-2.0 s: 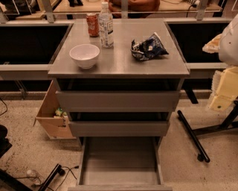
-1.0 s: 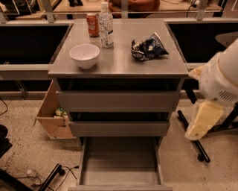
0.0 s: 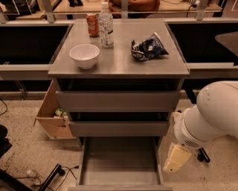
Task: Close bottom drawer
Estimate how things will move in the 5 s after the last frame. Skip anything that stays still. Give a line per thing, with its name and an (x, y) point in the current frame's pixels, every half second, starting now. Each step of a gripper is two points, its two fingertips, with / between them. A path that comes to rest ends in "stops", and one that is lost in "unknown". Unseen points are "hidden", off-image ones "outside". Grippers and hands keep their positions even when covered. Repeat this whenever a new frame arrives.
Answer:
robot gripper: (173, 114)/(167, 171) (161, 135)/(157, 186) (153, 153)/(151, 190) (152, 160)/(152, 190) (152, 163)/(152, 190) (155, 177)/(155, 190) (158, 190)/(157, 190) (159, 190)/(156, 190) (158, 190)/(156, 190) (153, 190)/(152, 190) (149, 190)/(149, 190)

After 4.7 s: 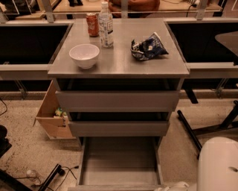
grey drawer: (120, 164) (120, 163) (120, 161) (120, 159) (120, 157) (120, 154) (120, 152) (120, 149) (119, 147) stops
robot gripper: (151, 190)/(151, 190) (149, 189)/(148, 190) (146, 187)/(146, 188) (144, 184)/(143, 186) (142, 180)/(141, 182) (139, 175)/(138, 177) (136, 168)/(135, 170) (132, 160)/(131, 162) (130, 153)/(129, 155) (129, 148)/(128, 150) (131, 150)/(130, 152)

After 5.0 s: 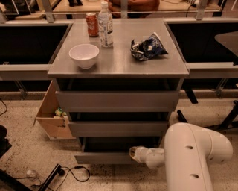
robot gripper: (131, 150)/(130, 152) (132, 154)/(131, 156) (132, 155)/(132, 157) (132, 154)/(132, 157) (132, 154)/(132, 156) (133, 158)/(132, 160) (134, 162)/(133, 164) (133, 167)/(133, 170) (133, 167)/(132, 170) (133, 162)/(132, 164) (133, 159)/(132, 162)

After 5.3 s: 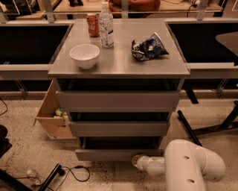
grey drawer: (119, 145) (119, 143) (119, 143) (119, 143) (119, 143) (119, 141) stops
robot gripper: (133, 158)/(132, 160) (133, 156)/(132, 159) (133, 155)/(132, 160) (133, 155)/(131, 162) (132, 155)/(131, 165) (134, 152)/(131, 167) (135, 149)/(131, 169) (135, 149)/(134, 161) (142, 144)/(141, 147) (138, 134)/(138, 136) (138, 134)/(138, 136)

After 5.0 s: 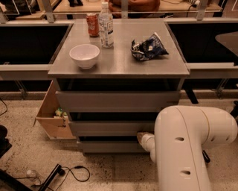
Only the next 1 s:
robot gripper: (138, 134)/(138, 136) (144, 142)/(144, 144) (150, 150)/(149, 153)

